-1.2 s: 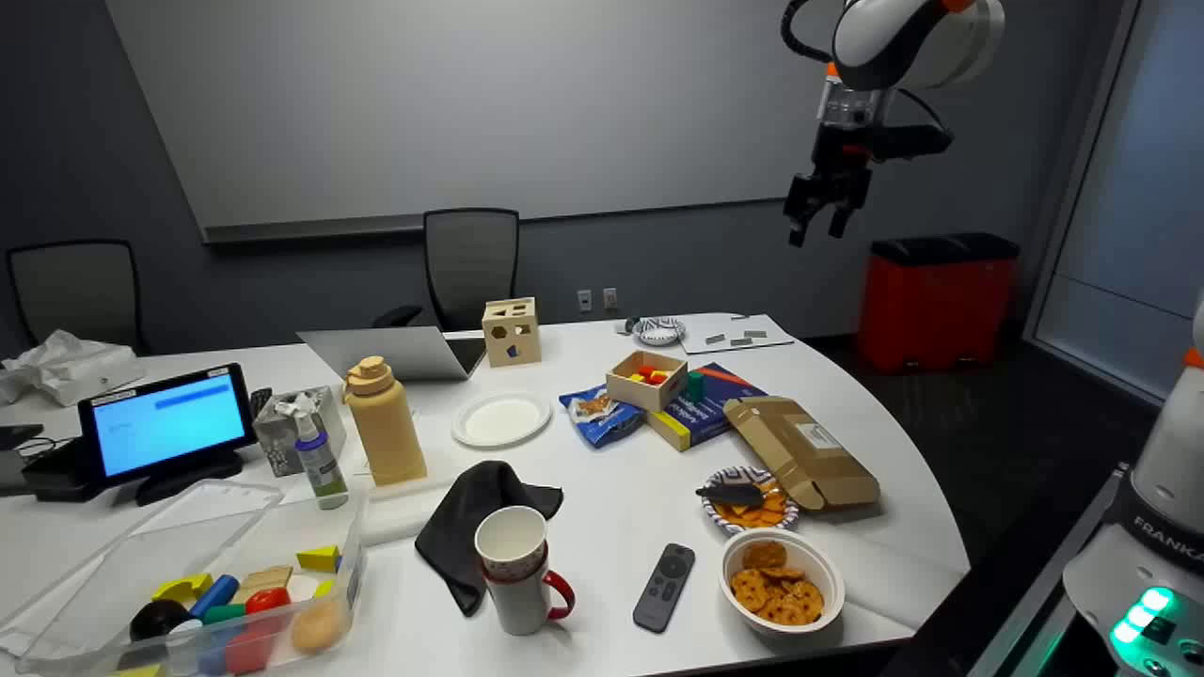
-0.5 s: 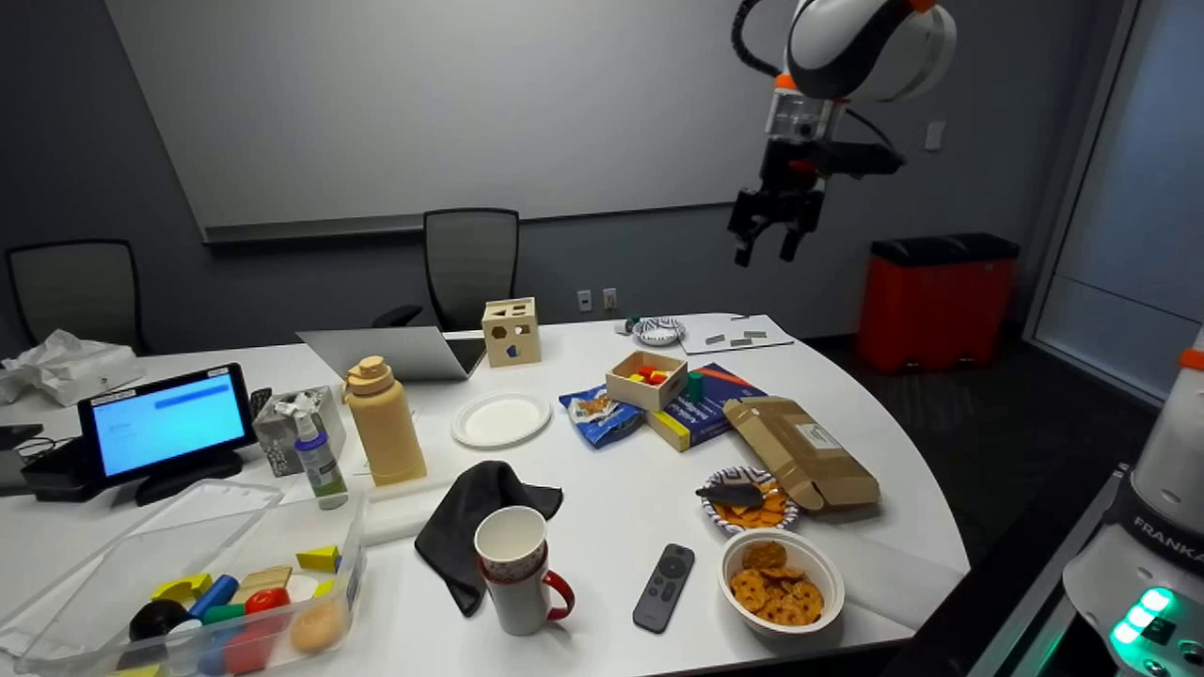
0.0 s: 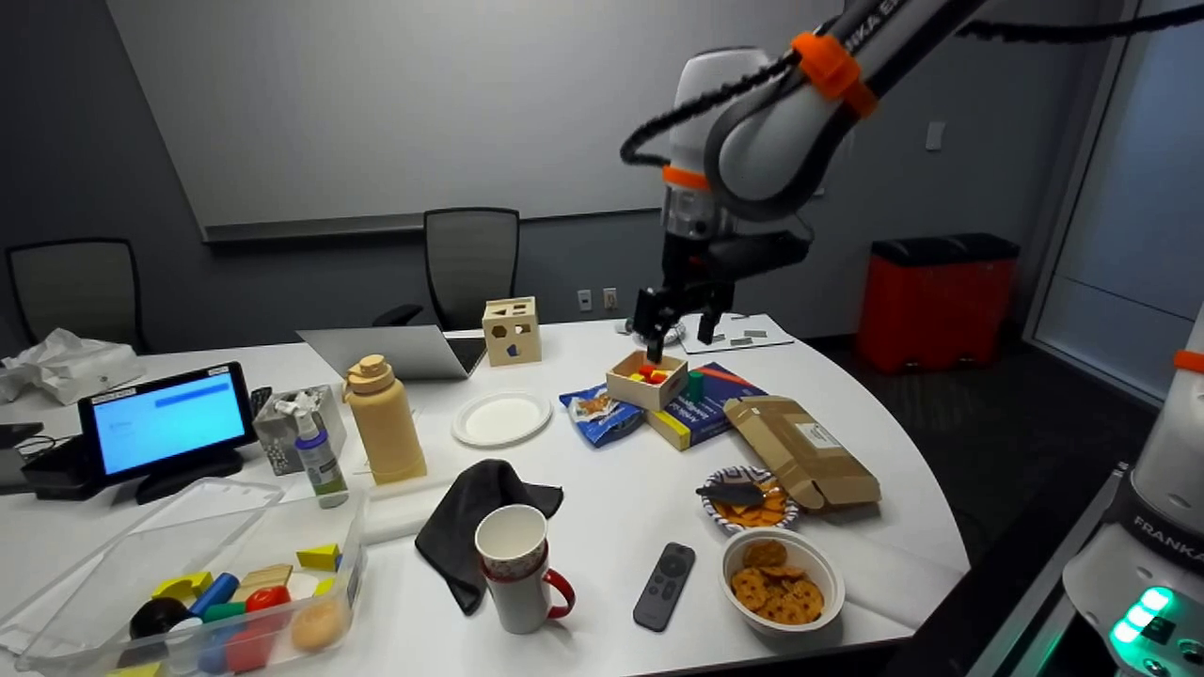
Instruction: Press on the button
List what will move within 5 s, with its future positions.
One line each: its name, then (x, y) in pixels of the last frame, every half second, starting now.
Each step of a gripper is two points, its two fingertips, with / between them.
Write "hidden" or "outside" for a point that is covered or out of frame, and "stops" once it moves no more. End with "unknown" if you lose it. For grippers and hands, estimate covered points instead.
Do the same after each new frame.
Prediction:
gripper: (702, 343)/(657, 362) (719, 421)/(687, 439) (712, 486)/(708, 489) (698, 523)/(697, 523) (699, 532)/(699, 533) (688, 537)/(687, 538) (678, 556)/(678, 556) (675, 563)/(675, 564) (669, 566)/(669, 567) stops

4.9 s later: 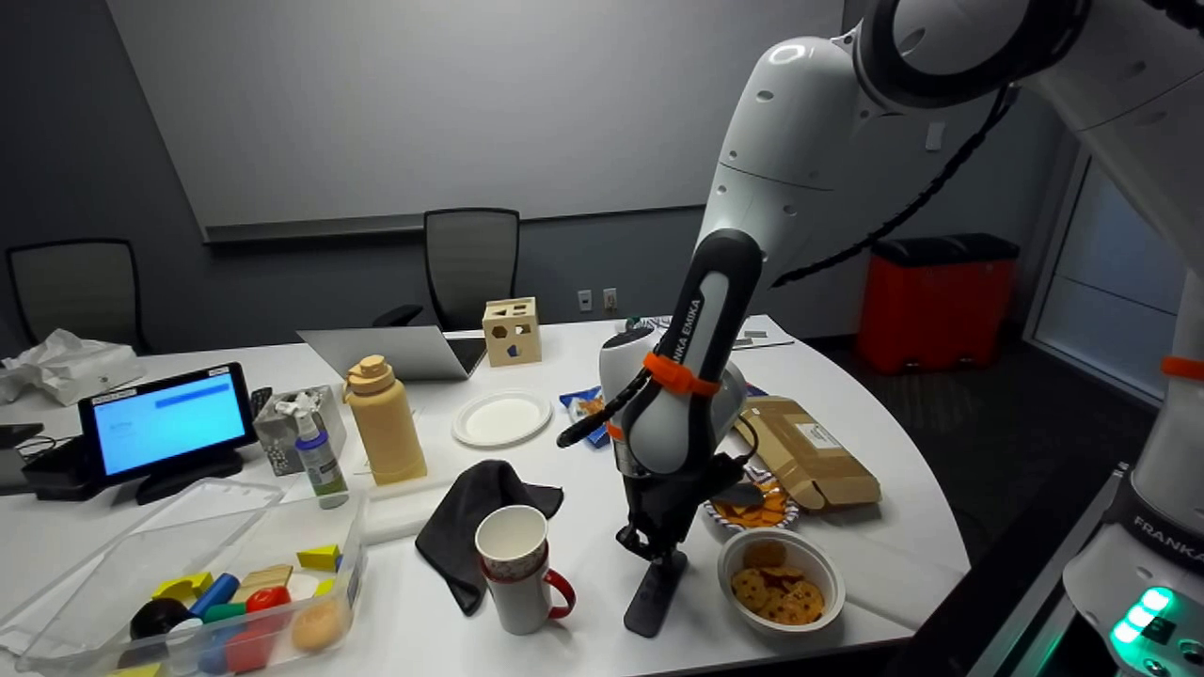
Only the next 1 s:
gripper: (667, 570)/(666, 571) (666, 559)/(665, 559) (657, 511)/(646, 517)

